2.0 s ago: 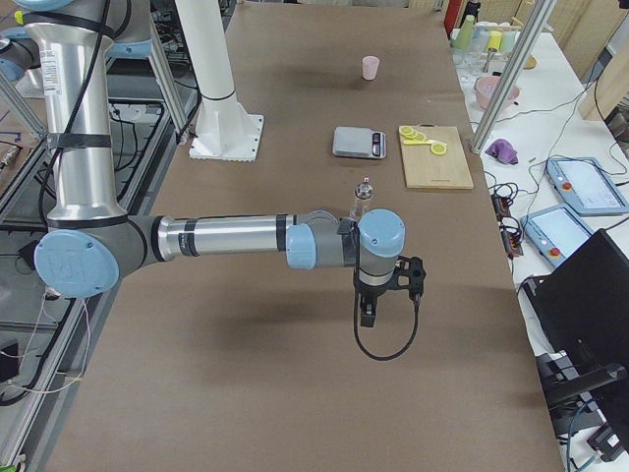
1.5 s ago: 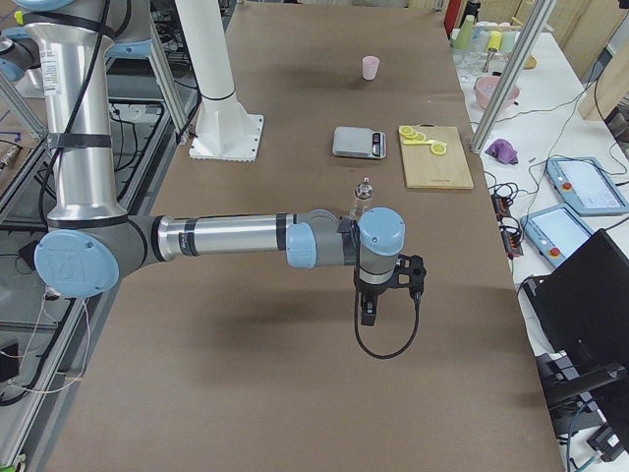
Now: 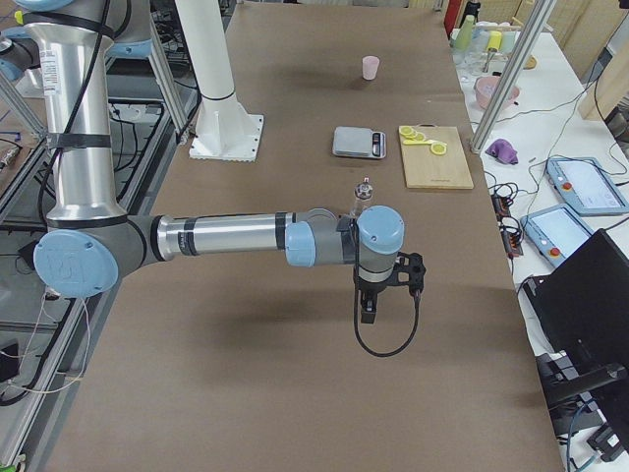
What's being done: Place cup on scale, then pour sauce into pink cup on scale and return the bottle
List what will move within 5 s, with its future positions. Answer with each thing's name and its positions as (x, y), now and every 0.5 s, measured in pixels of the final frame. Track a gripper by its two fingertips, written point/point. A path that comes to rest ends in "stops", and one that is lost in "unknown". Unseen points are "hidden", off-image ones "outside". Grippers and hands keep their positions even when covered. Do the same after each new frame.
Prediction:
robot's left gripper: outside outside outside outside outside/(368, 2) (371, 23)/(373, 33) (371, 37)/(373, 48) (373, 46)/(375, 56) (370, 54)/(372, 63) (369, 57)/(370, 65) (368, 60)/(369, 66)

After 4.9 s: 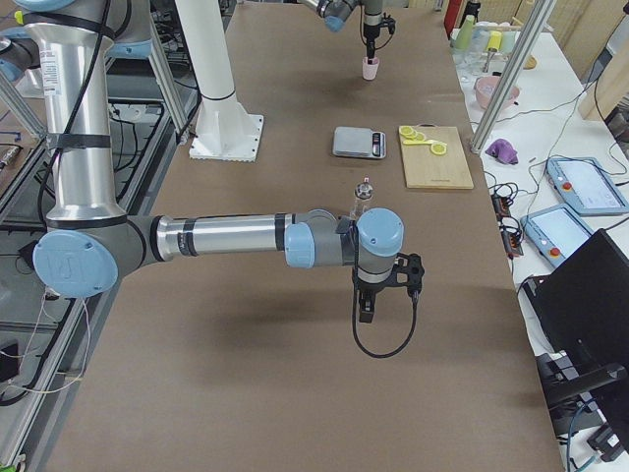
pink plastic cup: (371, 68) (369, 68) (369, 68) (374, 68) (377, 73) (369, 94) (361, 115) (357, 126) stops
robot's left gripper: (368, 59)/(369, 66) (368, 63)/(368, 64) (368, 59)/(369, 60) (375, 54)/(376, 55) (369, 75)/(370, 75) (362, 103)/(362, 104) (355, 116)/(356, 117) (353, 121)/(353, 122) (351, 117)/(359, 124) (351, 99)/(363, 107) (352, 75)/(363, 84)
robot's right gripper: (366, 281)/(364, 315) (365, 282)/(364, 316) (366, 281)/(365, 315) (367, 281)/(365, 315) (366, 280)/(365, 315) (366, 281)/(364, 315) (367, 279)/(365, 313) (367, 279)/(366, 313) (367, 278)/(366, 312) (368, 275)/(368, 309) (366, 238)/(370, 269)

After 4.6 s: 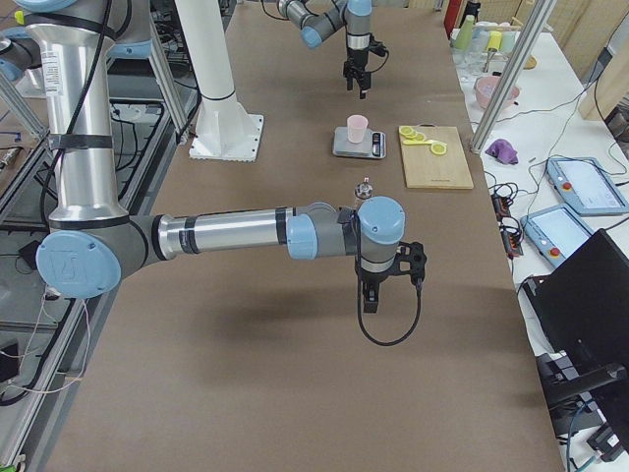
robot's left gripper: (350, 93)/(362, 101) (353, 74)/(363, 83) stops
robot's right gripper: (369, 273)/(369, 306) (363, 223)/(368, 253) (340, 168)/(345, 194) (330, 159)/(335, 182) (327, 166)/(332, 186) (330, 175)/(336, 195) (335, 185)/(341, 205) (337, 198)/(344, 218) (340, 202)/(347, 221) stops

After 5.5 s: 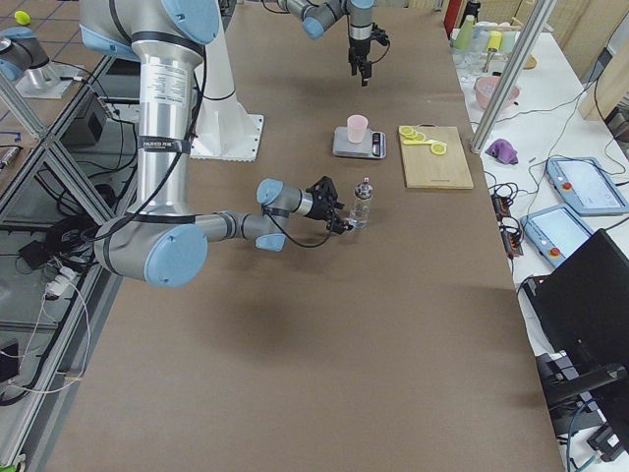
clear glass sauce bottle: (361, 205) (361, 205) (361, 205) (361, 205) (361, 205) (361, 204) (367, 199) (370, 185) (369, 173) (365, 162) (362, 151)
robot's left gripper: (354, 77)/(364, 87) (355, 78)/(364, 88) (355, 78)/(364, 88) (355, 78)/(364, 88) (355, 79)/(364, 88) (355, 79)/(364, 88) (355, 79)/(364, 88) (355, 78)/(364, 88) (356, 77)/(365, 87) (362, 70)/(370, 80) (368, 61)/(375, 71)
robot's right gripper: (344, 209)/(352, 228) (347, 208)/(355, 227) (352, 203)/(360, 222) (356, 202)/(364, 221) (358, 201)/(366, 218) (361, 202)/(367, 216) (367, 198)/(373, 212) (372, 183)/(377, 195) (376, 180)/(382, 188) (371, 160)/(376, 164) (362, 154)/(367, 154)

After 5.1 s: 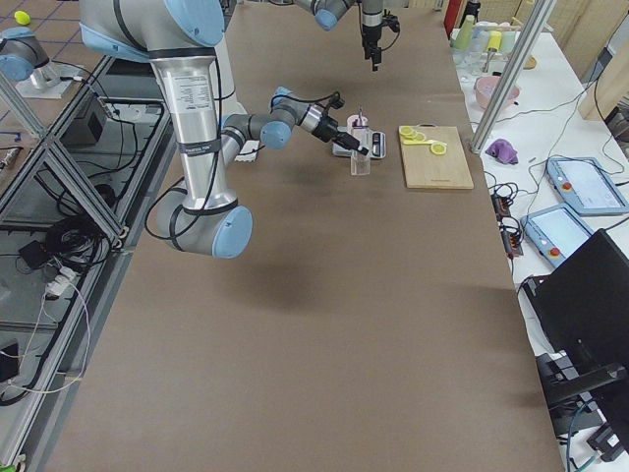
clear glass sauce bottle: (361, 147) (358, 143) (355, 138) (359, 137) (362, 136) (363, 137) (363, 138) (363, 140) (365, 143) (368, 142) (371, 140)
robot's left gripper: (369, 58)/(376, 69) (372, 47)/(378, 58) stops
robot's right gripper: (359, 152)/(365, 151) (356, 148)/(362, 144) (358, 148)/(363, 141) (361, 146)/(366, 137) (364, 143)/(368, 132) (365, 145)/(369, 133) (364, 146)/(368, 134) (365, 149)/(369, 137) (369, 150)/(372, 137) (373, 148)/(376, 135) (375, 147)/(378, 133)

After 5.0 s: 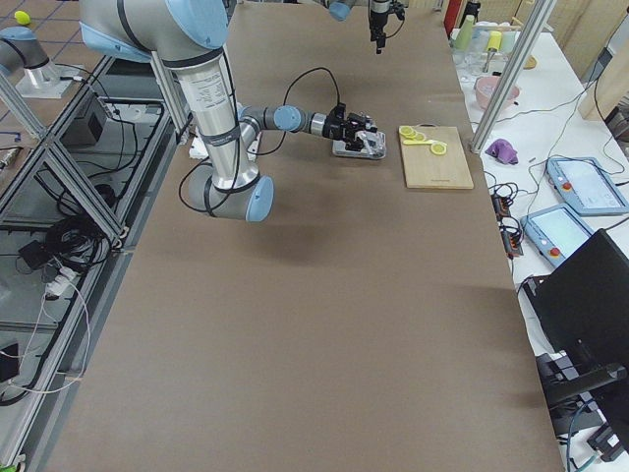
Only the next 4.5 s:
clear glass sauce bottle: (371, 140) (372, 138) (373, 136) (374, 138) (374, 140) (379, 144) (384, 148) (391, 161) (395, 179) (394, 192)
robot's left gripper: (372, 43)/(378, 55) (372, 43)/(377, 55) (373, 43)/(378, 55) (373, 42)/(378, 54) (373, 42)/(378, 54) (374, 41)/(379, 52) (375, 39)/(380, 50) (376, 33)/(381, 43) stops
robot's right gripper: (375, 147)/(378, 133) (378, 145)/(379, 131) (380, 142)/(381, 127) (379, 141)/(381, 128) (377, 146)/(379, 136) (374, 148)/(377, 144) (382, 150)/(386, 152) (393, 165)/(397, 171) (394, 179)/(397, 190) (394, 194)/(396, 208)

